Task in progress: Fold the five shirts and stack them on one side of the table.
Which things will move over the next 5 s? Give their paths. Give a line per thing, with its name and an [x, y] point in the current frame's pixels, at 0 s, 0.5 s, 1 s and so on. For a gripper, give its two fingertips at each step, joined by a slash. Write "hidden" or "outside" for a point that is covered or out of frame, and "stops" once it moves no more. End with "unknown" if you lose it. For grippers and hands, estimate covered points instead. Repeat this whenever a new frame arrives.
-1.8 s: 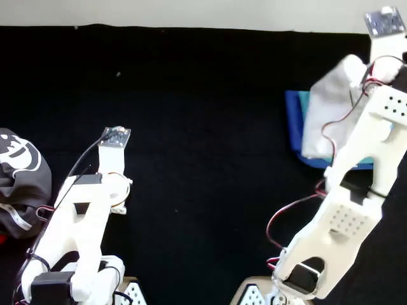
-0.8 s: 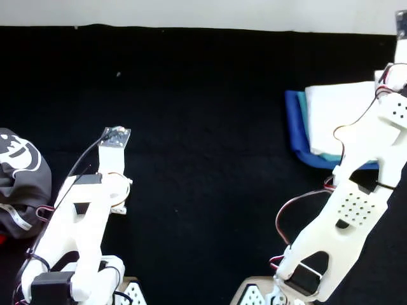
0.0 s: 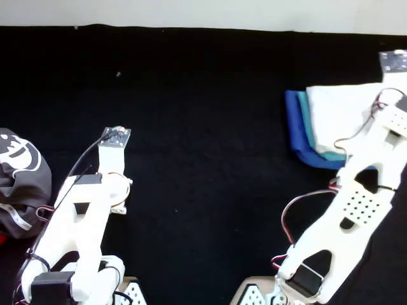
left gripper: [118, 203]/[118, 207] [118, 203]/[118, 207] [118, 203]/[118, 207] [118, 203]/[118, 207] [118, 203]/[118, 207] [118, 203]/[118, 207] [118, 203]/[118, 207] [118, 203]/[118, 207] [118, 203]/[118, 207] [118, 203]/[118, 207] [48, 186]/[45, 202]
right gripper: [383, 114]/[389, 116] [401, 111]/[406, 112] [390, 93]/[394, 95] [387, 51]/[392, 52] [373, 24]/[378, 25] [333, 55]/[338, 55] [277, 135]/[283, 135] [263, 185]/[268, 184] [267, 192]/[272, 191] stops

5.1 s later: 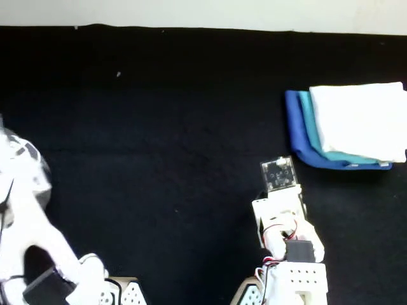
gray printed T-shirt: [20, 183] [20, 183] [63, 173] [106, 162] [131, 156] [130, 156] [130, 156] [136, 153] [145, 147] stops
left gripper: [31, 181]/[27, 200] [17, 186]/[18, 197] [63, 165]/[71, 178] [109, 144]/[123, 159] [109, 146]/[121, 157] [66, 181]/[70, 188] [65, 207]/[69, 215] [67, 214]/[69, 219] stops
right gripper: [267, 192]/[272, 191] [267, 192]/[272, 191] [267, 192]/[272, 191] [267, 192]/[272, 191] [268, 194]/[272, 194] [249, 196]/[257, 191] [192, 189]/[208, 177] [172, 170]/[186, 158] [197, 151]/[204, 146] [181, 159]/[191, 152] [165, 167]/[178, 158]

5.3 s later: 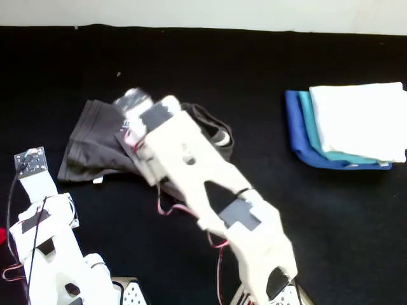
gray printed T-shirt: [148, 145] [148, 145] [150, 144] [153, 143] [167, 146] [188, 150] [194, 150] [194, 150] [195, 150] [195, 150] [204, 144]
left gripper: [68, 214]/[70, 219] [68, 214]/[70, 219] [68, 214]/[70, 219] [68, 214]/[70, 219] [68, 214]/[70, 219] [68, 214]/[70, 219] [131, 184]/[125, 203] [150, 176]/[146, 194] [149, 183]/[146, 194] [148, 189]/[146, 194] [138, 158]/[136, 162]
right gripper: [155, 172]/[170, 161] [166, 183]/[174, 177] [177, 175]/[181, 172] [187, 161]/[191, 158] [209, 147]/[214, 145] [242, 136]/[246, 135] [261, 142]/[265, 142] [261, 142]/[266, 142] [261, 142]/[266, 142] [261, 142]/[266, 142] [268, 116]/[273, 115]

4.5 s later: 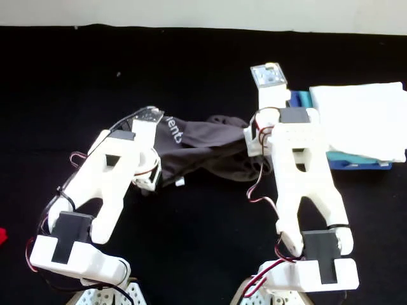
gray printed T-shirt: [195, 150] [204, 144] [205, 145] [195, 153] [189, 158] [189, 159] [193, 153] [198, 147] [203, 132] [222, 141] [228, 163]
left gripper: [148, 189]/[146, 194] [138, 158]/[136, 162] [122, 137]/[121, 142] [99, 149]/[99, 154] [86, 166]/[85, 171] [84, 171]/[84, 176] [79, 157]/[79, 161] [74, 142]/[74, 147] [58, 114]/[59, 120] [38, 109]/[40, 114] [13, 131]/[17, 135]
right gripper: [261, 142]/[266, 142] [268, 116]/[273, 115] [272, 101]/[277, 100] [274, 118]/[286, 118] [272, 138]/[288, 139] [266, 140]/[276, 140] [279, 120]/[288, 120] [292, 101]/[299, 100] [329, 65]/[336, 65] [386, 46]/[390, 47] [405, 63]/[406, 66]

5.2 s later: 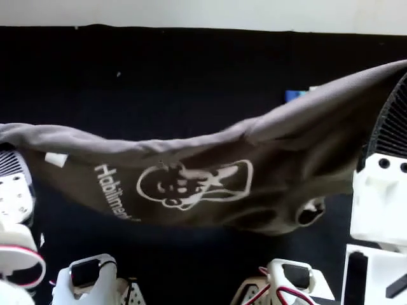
gray printed T-shirt: [226, 168] [221, 184] [216, 200] [214, 214] [212, 227] [211, 224] [211, 159] [190, 124] [190, 134] [191, 140] [191, 142]
left gripper: [0, 140]/[6, 144] [7, 148]/[13, 151] [15, 157]/[21, 158] [13, 169]/[19, 170] [11, 180]/[17, 181] [14, 176]/[19, 178] [38, 113]/[40, 119] [57, 71]/[58, 76] [70, 94]/[71, 99] [78, 106]/[78, 110] [82, 109]/[82, 113]
right gripper: [405, 73]/[406, 76] outside outside outside outside outside [339, 20]/[347, 20] [304, 9]/[311, 9] [291, 34]/[296, 34] [276, 56]/[285, 56] [261, 76]/[276, 75]

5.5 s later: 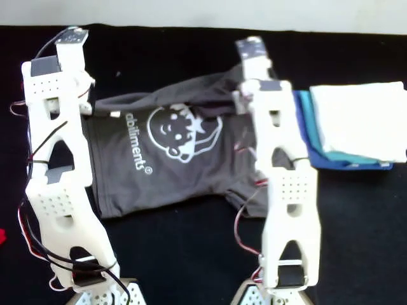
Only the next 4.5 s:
gray printed T-shirt: [191, 144] [192, 146] [195, 148] [198, 156] [200, 160] stops
left gripper: [86, 112]/[86, 117] [92, 130]/[91, 134] [95, 149]/[94, 153] [97, 169]/[97, 173] [104, 189]/[102, 194] [106, 198]/[104, 202] [109, 200]/[105, 205] [113, 203]/[105, 208] [114, 202]/[103, 211] [106, 152]/[97, 160]
right gripper: [245, 96]/[266, 94] [276, 83]/[281, 84] [283, 83]/[287, 83] [287, 132]/[291, 132] [291, 179]/[295, 179] [288, 198]/[293, 198] [286, 199]/[296, 200] [285, 200]/[299, 202] [285, 195]/[305, 198] [275, 138]/[294, 135]

